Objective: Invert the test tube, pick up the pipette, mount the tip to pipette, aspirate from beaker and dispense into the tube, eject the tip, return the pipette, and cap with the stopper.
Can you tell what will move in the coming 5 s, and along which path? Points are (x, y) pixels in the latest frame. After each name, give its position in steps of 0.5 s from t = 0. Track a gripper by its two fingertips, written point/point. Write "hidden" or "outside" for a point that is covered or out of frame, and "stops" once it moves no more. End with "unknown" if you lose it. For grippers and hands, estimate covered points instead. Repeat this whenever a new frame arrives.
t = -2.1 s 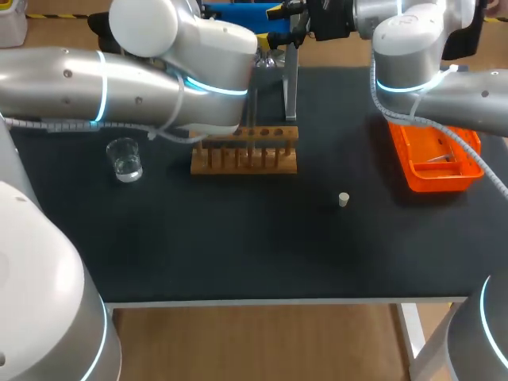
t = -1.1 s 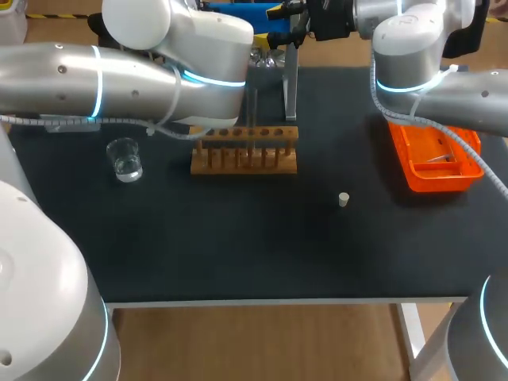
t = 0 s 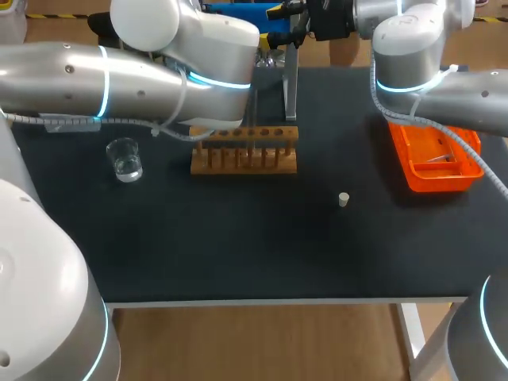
robot's left gripper: (192, 12)/(202, 12) (191, 16)/(201, 16) (191, 19)/(201, 19) (191, 22)/(200, 22) (184, 22)/(207, 22) (176, 14)/(213, 14) (178, 0)/(216, 6) (181, 5)/(215, 21) outside/(217, 23) (201, 28)/(220, 63) (216, 52)/(227, 86)

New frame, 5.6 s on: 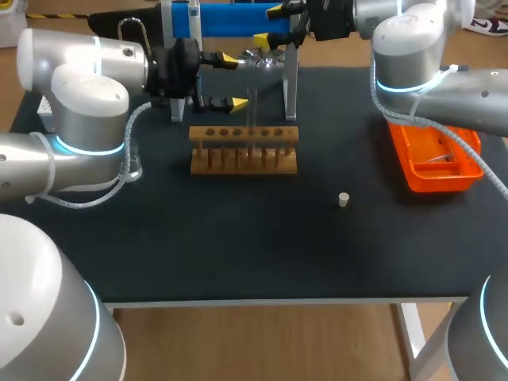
robot's left gripper: (238, 66)/(246, 99) (248, 77)/(256, 109) (253, 87)/(261, 117) (260, 96)/(266, 124) stops
robot's right gripper: (253, 39)/(264, 17) (253, 39)/(264, 17) (253, 39)/(264, 17) (253, 39)/(264, 17) (253, 39)/(264, 17) (253, 39)/(264, 17) (253, 39)/(264, 17) (256, 43)/(267, 21) (306, 101)/(315, 81) (351, 147)/(361, 123) (361, 180)/(374, 154)

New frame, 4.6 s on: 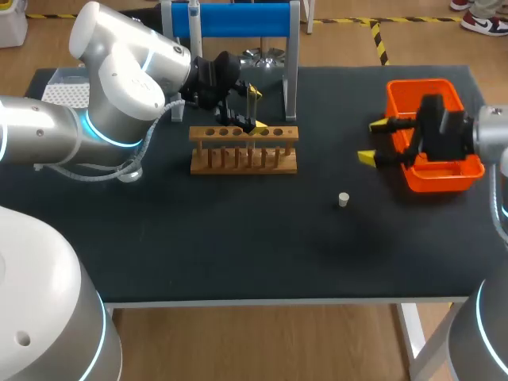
small white stopper: (344, 199) (344, 199) (344, 199) (344, 199) (344, 199) (344, 199) (344, 199) (344, 199) (344, 199) (343, 199) (338, 190)
robot's right gripper: (356, 154)/(367, 129) (361, 185)/(375, 159) (351, 202)/(369, 178) (342, 206)/(360, 183) (332, 209)/(349, 188) (333, 205)/(345, 190) (335, 202)/(344, 191) (335, 202)/(343, 192) (335, 202)/(343, 193) (337, 200)/(341, 195) (333, 195)/(337, 191)

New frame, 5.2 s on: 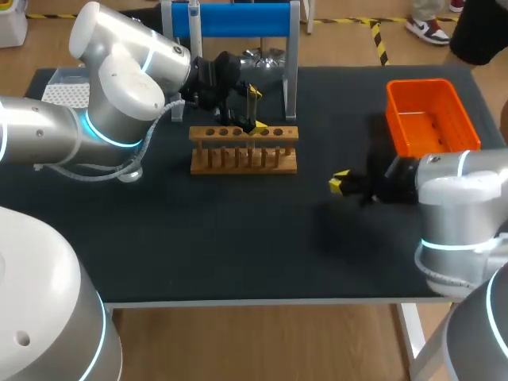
small white stopper: (335, 184) (330, 135) (314, 102) (295, 92) (276, 82) (262, 77) (257, 80) (253, 83) (252, 85) stops
robot's right gripper: (329, 185)/(332, 181) (325, 134)/(327, 129) (306, 96)/(307, 91) (282, 77)/(283, 73) (264, 74)/(264, 70) (255, 78)/(255, 74) (249, 82)/(249, 78) (247, 84)/(247, 80) (246, 87)/(246, 83) (246, 88)/(246, 84) (246, 92)/(246, 85)

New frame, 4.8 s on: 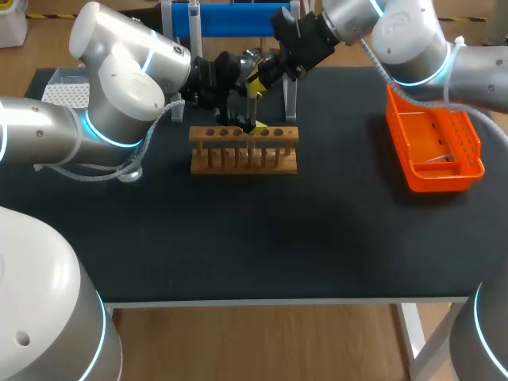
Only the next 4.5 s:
robot's right gripper: (247, 91)/(246, 87) (251, 89)/(250, 71) (259, 88)/(257, 69) (253, 78)/(253, 78) (245, 80)/(245, 80) (242, 83)/(242, 83) (243, 81)/(243, 81) (261, 73)/(260, 66) (306, 100)/(303, 73) (315, 111)/(313, 82)

